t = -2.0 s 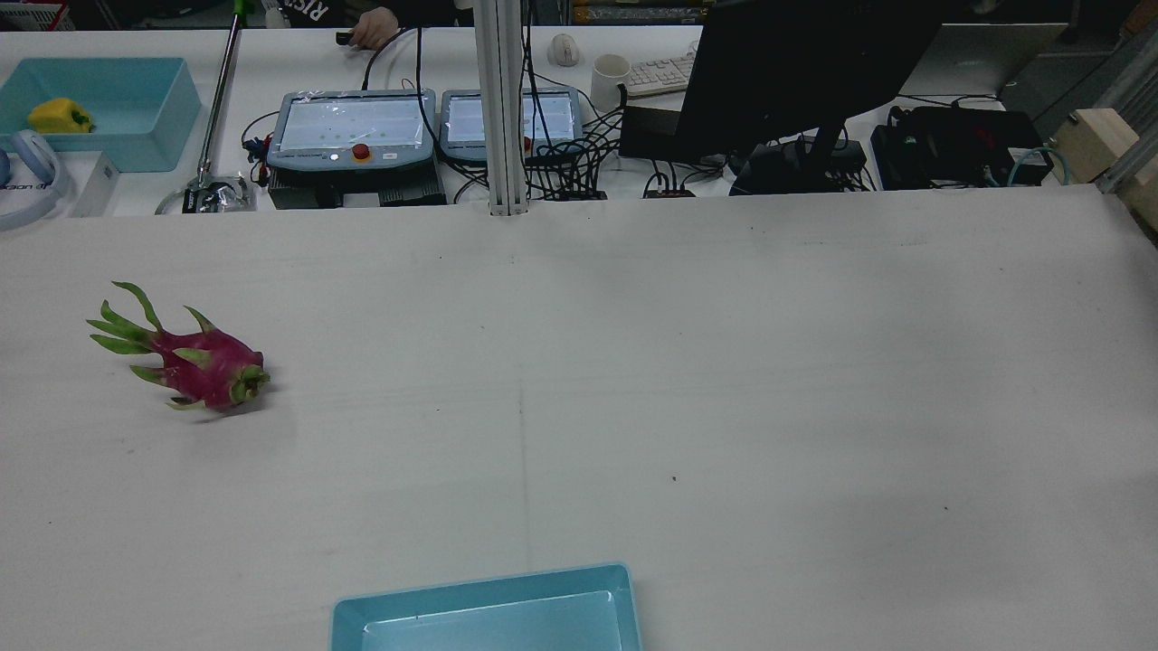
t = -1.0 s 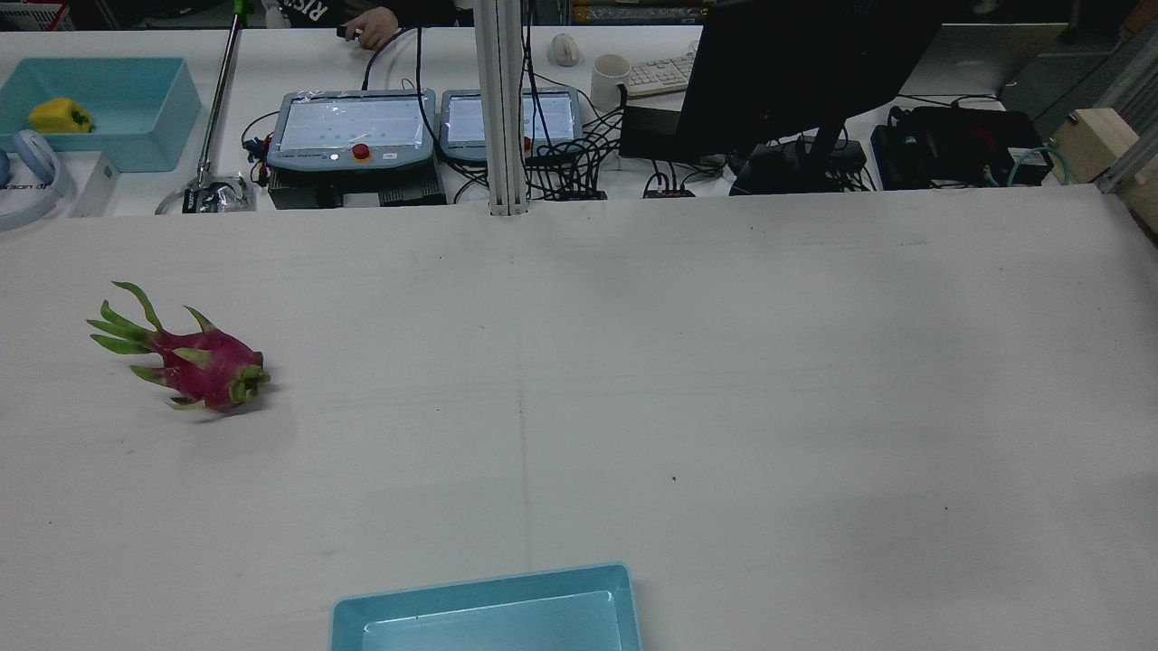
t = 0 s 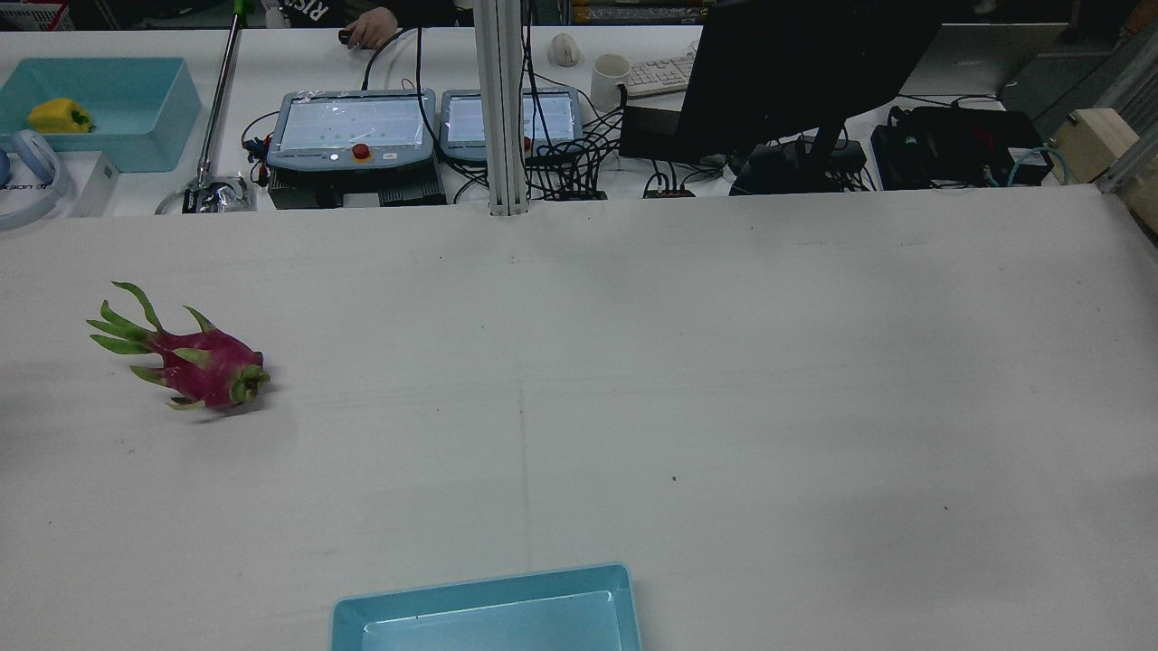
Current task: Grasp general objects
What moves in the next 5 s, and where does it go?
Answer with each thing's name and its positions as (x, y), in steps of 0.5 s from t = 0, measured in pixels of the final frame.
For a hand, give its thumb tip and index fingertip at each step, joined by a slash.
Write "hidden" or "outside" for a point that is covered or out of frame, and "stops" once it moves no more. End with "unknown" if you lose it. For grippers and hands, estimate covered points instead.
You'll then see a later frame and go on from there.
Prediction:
five-fingered robot hand: outside outside outside outside (77, 396)/(103, 341) (149, 421)/(175, 351) (200, 427)/(236, 341) (219, 415)/(270, 313) (205, 399)/(272, 293) (191, 398)/(268, 300) (186, 394)/(271, 304)

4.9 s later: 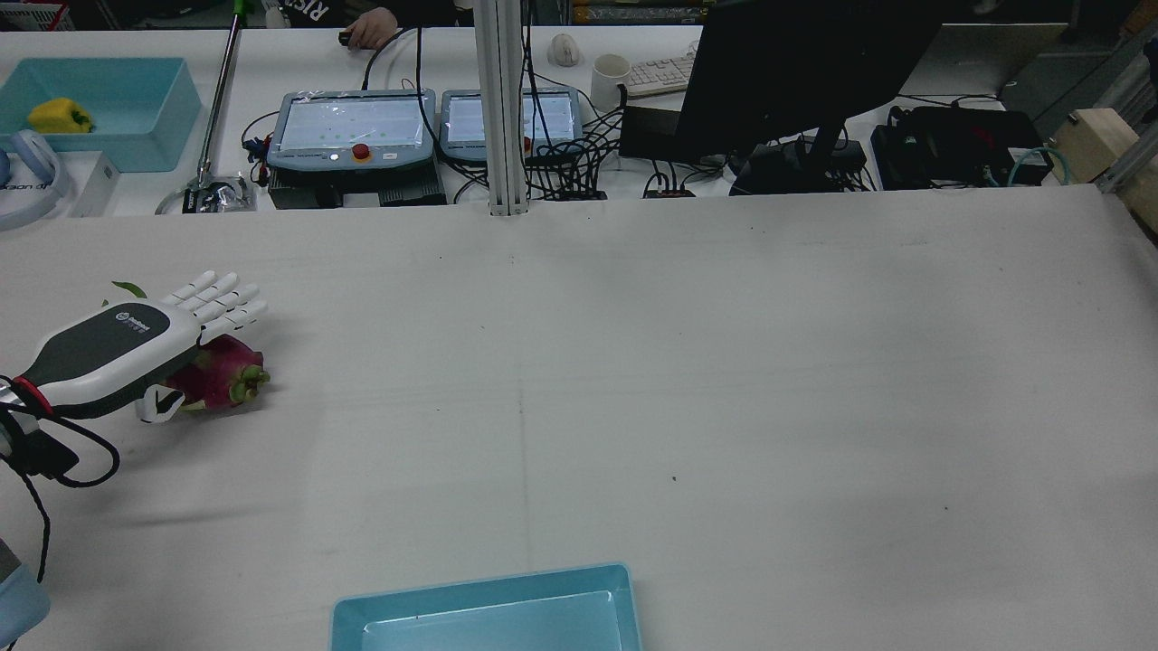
pink dragon fruit: (201, 363) (207, 356) (208, 350) (208, 347) (214, 351) (195, 340) (193, 339) (192, 339) (199, 341) stops
five-fingered robot hand: (181, 398)/(266, 306) (204, 384)/(285, 298) (216, 376)/(289, 307) (220, 382)/(284, 321) (215, 432)/(280, 298) (188, 404)/(255, 323) (171, 362)/(251, 276) (168, 353)/(254, 268) (179, 366)/(269, 283) (185, 375)/(268, 304) (187, 378)/(261, 320)

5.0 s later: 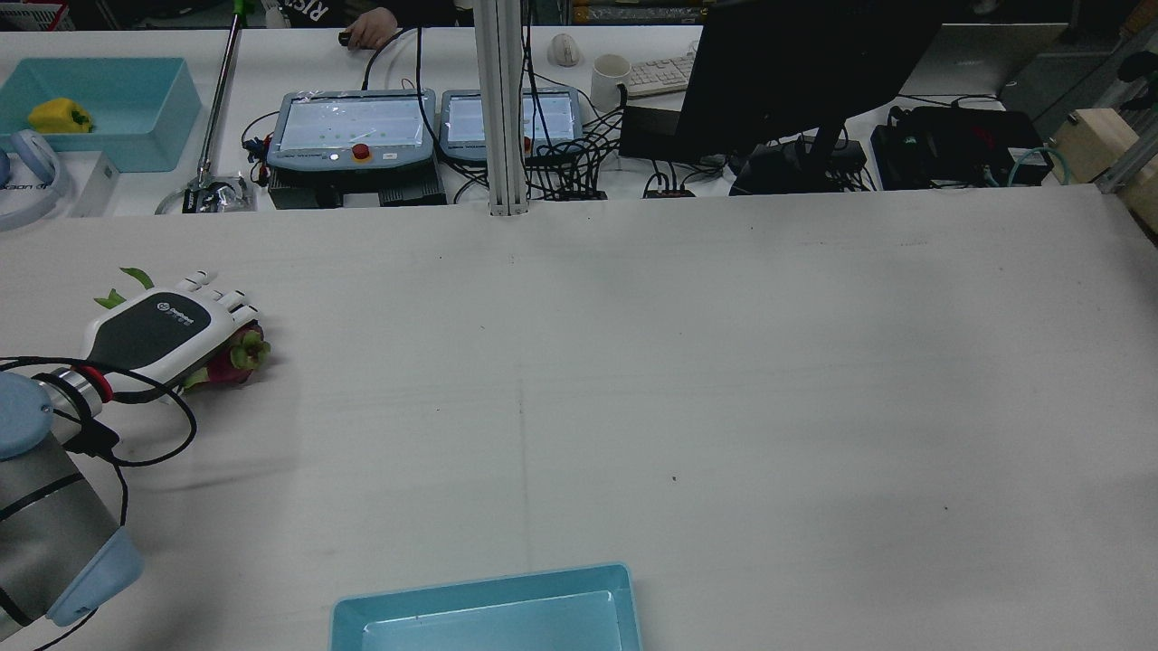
pink dragon fruit: (205, 344) (212, 342) (215, 335) (205, 341) (160, 386) (132, 422) (157, 469) (211, 557) (280, 625) (403, 638) (444, 647)
five-fingered robot hand: (186, 378)/(261, 320) (199, 380)/(266, 320) (206, 378)/(269, 304) (172, 385)/(259, 311) (107, 426)/(219, 351) (68, 458)/(199, 384) (87, 503)/(231, 429) (134, 587)/(290, 511) (182, 644)/(361, 581) (311, 649)/(482, 608) (357, 649)/(518, 634)

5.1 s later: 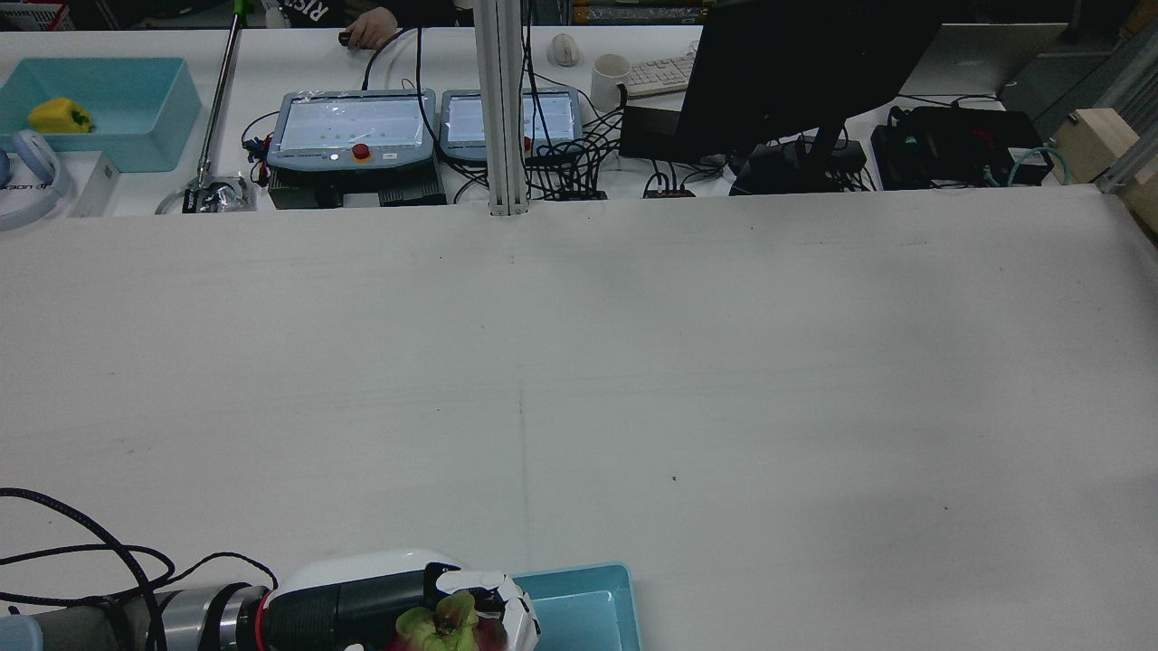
pink dragon fruit: (449, 649) (443, 649) (438, 649) (433, 649) (431, 649) (422, 641) (420, 634) (413, 633) (416, 647) (408, 634) (358, 606)
five-fingered robot hand: (362, 649)/(521, 638) (355, 649)/(518, 631) (349, 649)/(509, 638) (343, 649)/(500, 644) (340, 649)/(497, 647) (326, 649)/(499, 643) (328, 649)/(503, 637) (315, 649)/(495, 637) (321, 649)/(492, 649) (305, 649)/(483, 623) (260, 623)/(432, 579)

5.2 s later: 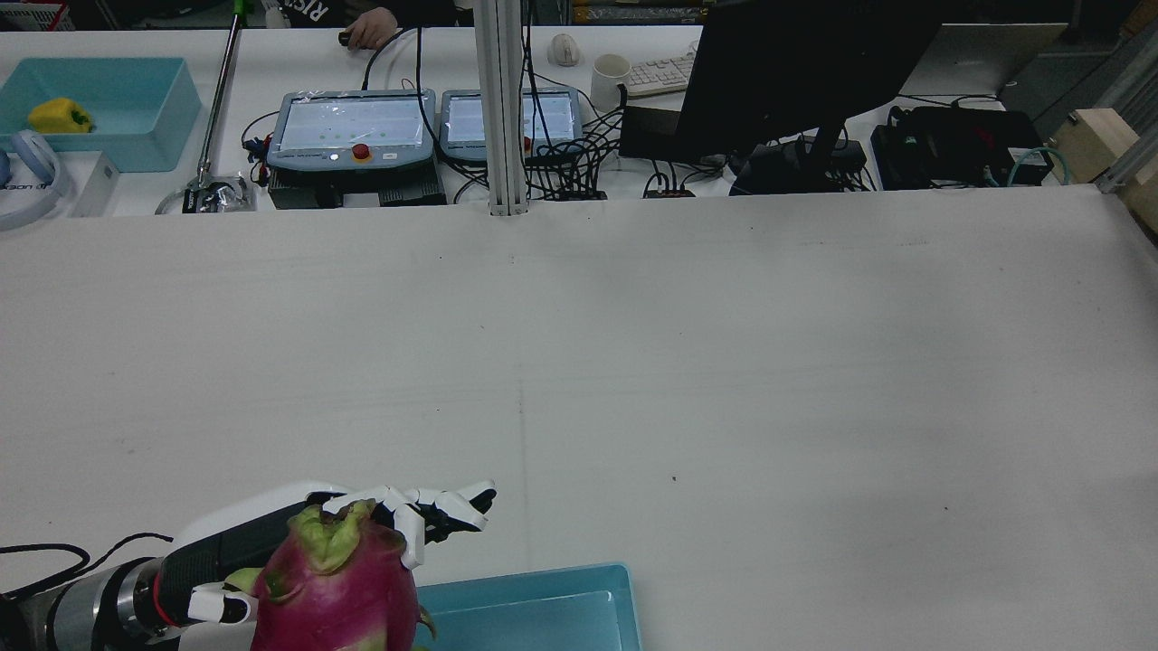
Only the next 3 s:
pink dragon fruit: (337, 595) (344, 595) (396, 625) (410, 631) (398, 637) (405, 642) (409, 646)
five-fingered robot hand: (242, 611)/(411, 562) (251, 624)/(420, 569) (292, 649)/(461, 594) (311, 649)/(469, 605) (296, 649)/(431, 616) (288, 647)/(374, 629) (282, 646)/(335, 638)

